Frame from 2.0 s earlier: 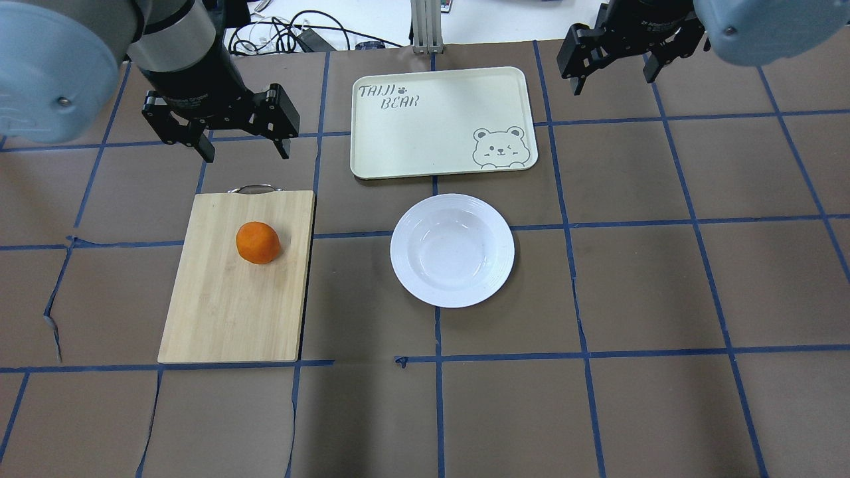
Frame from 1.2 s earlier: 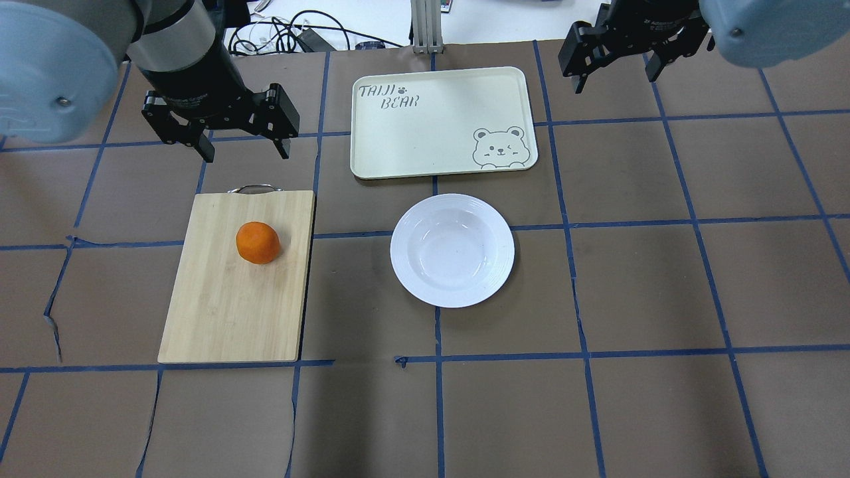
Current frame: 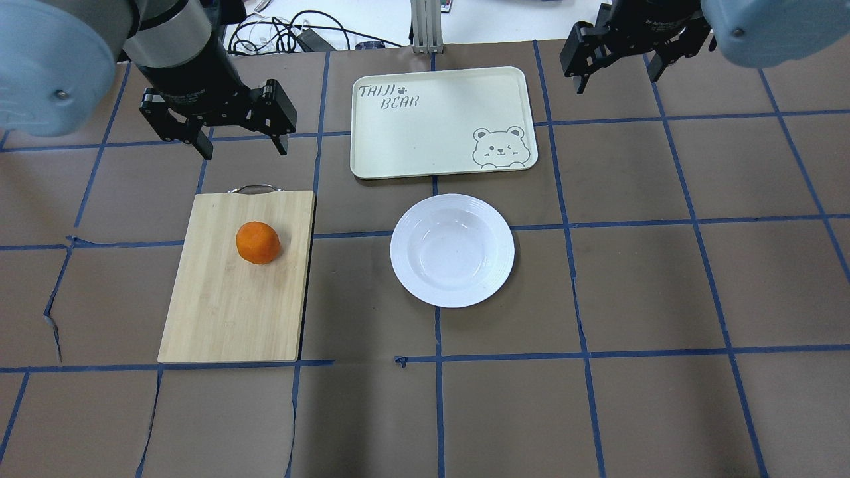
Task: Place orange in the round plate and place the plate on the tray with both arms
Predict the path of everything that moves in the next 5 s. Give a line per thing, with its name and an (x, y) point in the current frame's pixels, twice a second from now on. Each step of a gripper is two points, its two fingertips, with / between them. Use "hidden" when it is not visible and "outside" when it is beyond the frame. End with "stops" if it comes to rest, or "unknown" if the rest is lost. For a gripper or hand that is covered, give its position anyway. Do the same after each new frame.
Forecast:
orange: (258, 243) (258, 243) (257, 243) (257, 244) (263, 240) (317, 226) (414, 221) (449, 240) (456, 241) stops
robot's left gripper: (213, 156)/(281, 151) (219, 189)/(277, 188) (214, 226)/(266, 225) (234, 236)/(280, 235) (246, 237)/(281, 236) (291, 219)/(326, 213) (393, 218)/(428, 206) (437, 245)/(471, 232) (421, 224)/(466, 206) (322, 172)/(379, 162) (234, 149)/(305, 144)
robot's right gripper: (580, 88)/(647, 77) (580, 88)/(647, 78) (580, 88)/(648, 78) (581, 88)/(648, 78) (581, 88)/(649, 78) (581, 89)/(649, 78) (581, 89)/(649, 78) (581, 89)/(649, 79) (579, 79)/(647, 69) (573, 73)/(637, 75) (529, 152)/(581, 163)

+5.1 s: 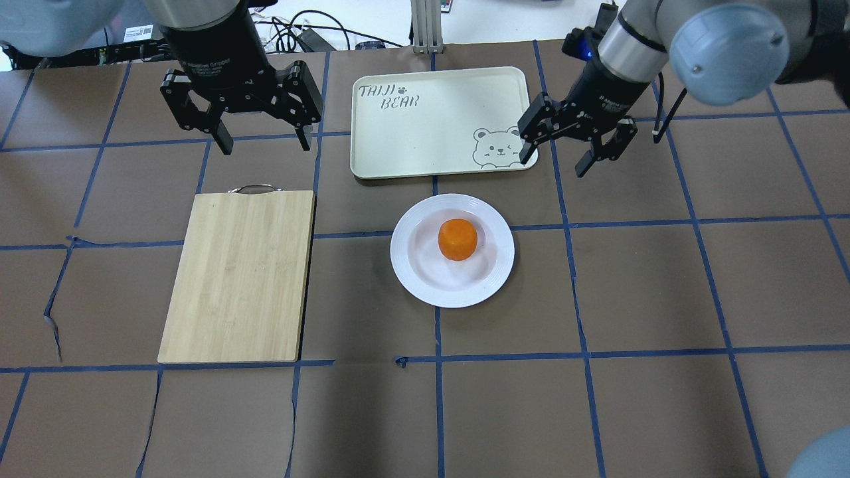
orange: (457, 239) (457, 239) (457, 239) (453, 238) (450, 238) (444, 234) (435, 218) (432, 171) (438, 112) (444, 98) (447, 104)
white round plate: (452, 250) (452, 250) (452, 250) (450, 250) (449, 250) (445, 247) (437, 231) (435, 184) (440, 122) (446, 107) (448, 113)
robot's left gripper: (232, 152)/(304, 148) (231, 190)/(301, 185) (223, 177)/(292, 170) (214, 172)/(284, 164) stops
robot's right gripper: (524, 160)/(576, 172) (500, 213)/(543, 224) (483, 227)/(520, 244) (478, 240)/(515, 256) (473, 245)/(503, 257) (477, 249)/(486, 252) (473, 238)/(477, 239) (467, 184)/(470, 186) (471, 113)/(473, 114) (479, 114)/(481, 115) (485, 120)/(495, 126)

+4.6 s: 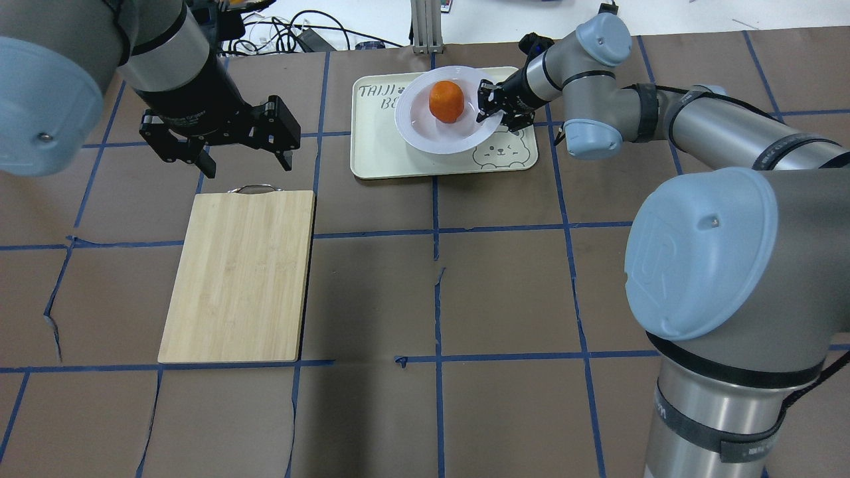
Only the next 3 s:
robot's right gripper: (480, 117)/(483, 119) (485, 113)/(502, 124) (528, 90)/(568, 102) (572, 82)/(628, 81) (580, 88)/(648, 87) stops

